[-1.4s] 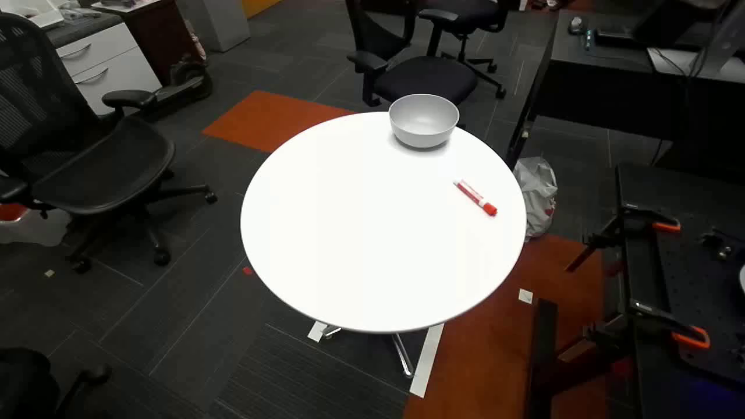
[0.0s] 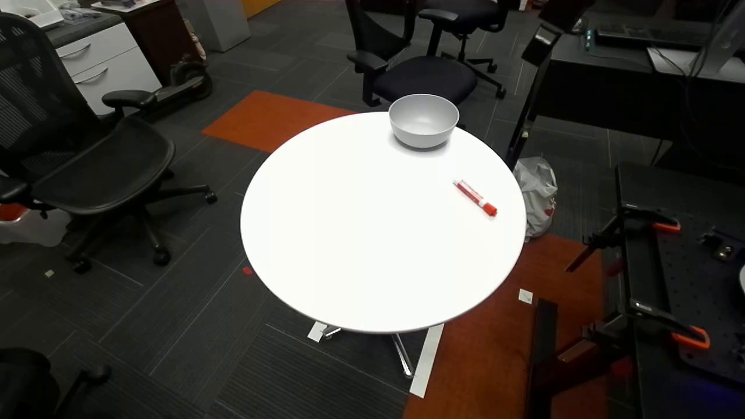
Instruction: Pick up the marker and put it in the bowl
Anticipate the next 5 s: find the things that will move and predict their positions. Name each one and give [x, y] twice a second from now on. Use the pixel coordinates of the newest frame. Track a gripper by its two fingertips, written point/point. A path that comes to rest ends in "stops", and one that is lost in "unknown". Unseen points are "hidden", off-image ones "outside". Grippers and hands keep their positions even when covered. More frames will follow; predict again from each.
red and white marker: [475, 198] [475, 198] [475, 198] [475, 198] [475, 198] [475, 198] [471, 200] [460, 171] [452, 117] [445, 73] [434, 75]
gripper: [557, 27]/[531, 57] [522, 75]/[491, 95] [510, 127]/[478, 146] [495, 153]/[464, 170] [487, 171]/[455, 188] [481, 181]/[453, 195] [468, 188]/[457, 193] [454, 172]/[447, 176] [447, 100]/[439, 103] [439, 51]/[431, 54] [430, 65]/[423, 68]

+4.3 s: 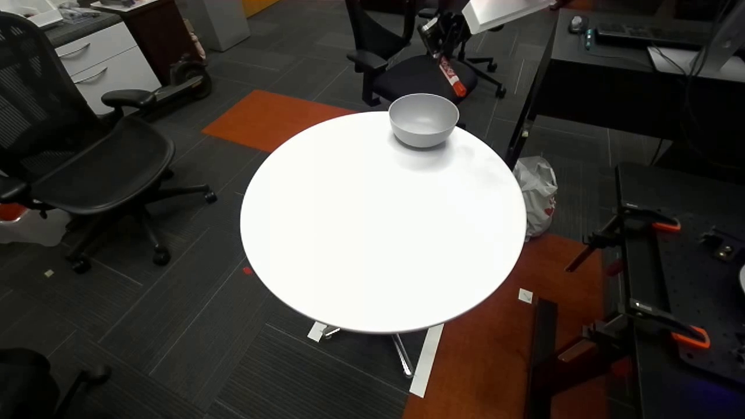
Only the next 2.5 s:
red and white marker: [448, 73] [437, 72] [428, 83] [420, 95] [417, 111] [418, 126]
gripper: [443, 60]/[435, 63] [432, 57]/[424, 60] [426, 71]/[419, 74] [418, 84]/[411, 87] [416, 90]/[403, 95] [422, 82]/[392, 94]

